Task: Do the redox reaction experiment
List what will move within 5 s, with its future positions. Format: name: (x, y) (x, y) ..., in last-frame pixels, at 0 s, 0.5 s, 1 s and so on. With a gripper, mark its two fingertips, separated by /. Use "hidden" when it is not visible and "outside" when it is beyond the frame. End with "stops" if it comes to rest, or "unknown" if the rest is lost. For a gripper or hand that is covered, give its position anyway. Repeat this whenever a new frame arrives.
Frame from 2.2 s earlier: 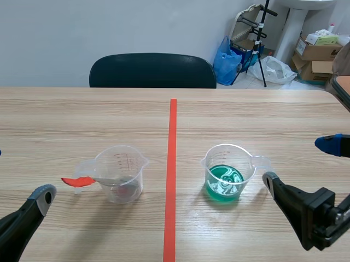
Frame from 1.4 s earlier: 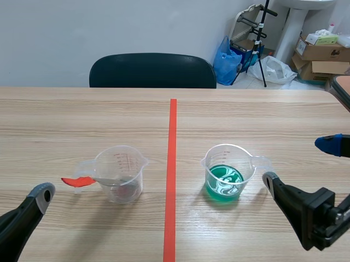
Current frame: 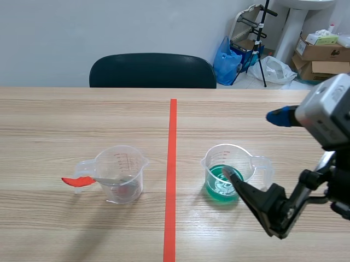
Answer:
metal strip with red clip: (102, 183) (102, 183) (102, 183) (102, 183) (103, 182) (103, 179) (105, 172) (106, 157) (107, 138) (105, 120) (100, 104)
robot's right gripper: (223, 167)/(263, 116) (170, 184)/(201, 125) (132, 184)/(158, 125) (89, 197)/(115, 135) (74, 186)/(103, 126) (86, 161)/(98, 138) (90, 148)/(90, 147) (99, 138)/(99, 137) (102, 100)/(103, 99) (94, 65)/(95, 64) (91, 46)/(93, 45)

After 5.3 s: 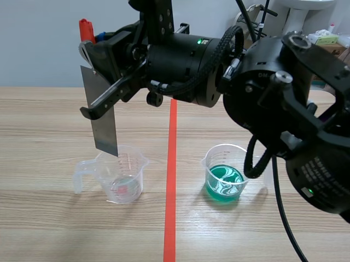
metal strip with red clip: (97, 94) (99, 94) (99, 94) (99, 94) (99, 94) (99, 94) (99, 94) (103, 93) (108, 92) (156, 85) (216, 76)
robot's right gripper: (89, 44)/(91, 44) (89, 45)/(90, 44) (89, 45)/(90, 44) (89, 45)/(90, 44) (89, 45)/(90, 44) (89, 45)/(90, 45) (89, 45)/(90, 44) (89, 45)/(90, 44) (98, 45)/(99, 44) (150, 22)/(151, 22) (230, 16)/(231, 16)

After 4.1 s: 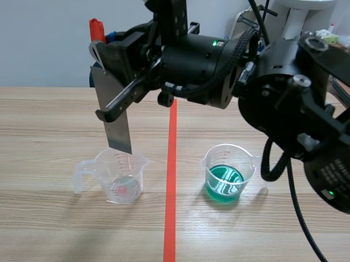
metal strip with red clip: (109, 92) (168, 83) (227, 74) (246, 83) (257, 95) stops
robot's right gripper: (100, 39)/(102, 38) (167, 21)/(168, 21) (242, 18)/(243, 18) (265, 32)/(266, 32) (274, 47)/(275, 47) stops

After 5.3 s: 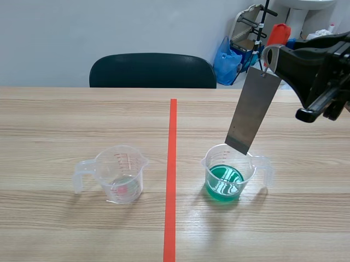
metal strip with red clip: (257, 95) (256, 98) (255, 100) stops
robot's left gripper: outside outside outside outside (117, 143)/(117, 143) (205, 135)/(205, 135) (207, 131)/(207, 131) (210, 124)/(210, 124) (210, 124)/(210, 124) (109, 129)/(109, 129) outside
robot's right gripper: (273, 48)/(273, 48) (272, 51)/(273, 50) (271, 53)/(272, 52) (267, 57)/(267, 56) stops

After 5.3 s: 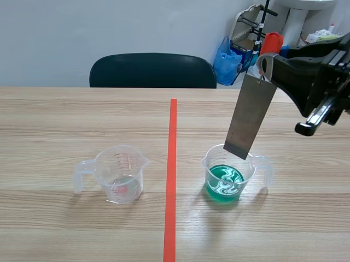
metal strip with red clip: (254, 102) (254, 101) (254, 101) (254, 101) (254, 101) (254, 101) (254, 101) (254, 101) (254, 101) (253, 102) (248, 110)
robot's right gripper: (267, 56)/(267, 56) (267, 56)/(267, 55) (267, 56)/(267, 55) (267, 56)/(267, 55) (267, 56)/(267, 55) (267, 56)/(267, 55) (267, 56)/(267, 55) (267, 56)/(267, 55) (267, 56)/(267, 55) (267, 56)/(267, 55) (255, 72)/(256, 72)

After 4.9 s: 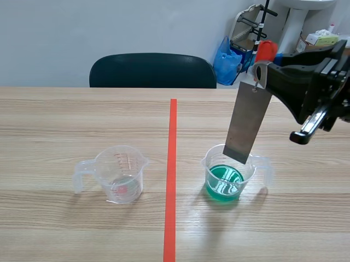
metal strip with red clip: (250, 108) (241, 122) (234, 147) (230, 153) stops
robot's right gripper: (259, 67)/(260, 66) (248, 90)/(249, 89) (237, 118)/(238, 117) (234, 123)/(235, 122) stops

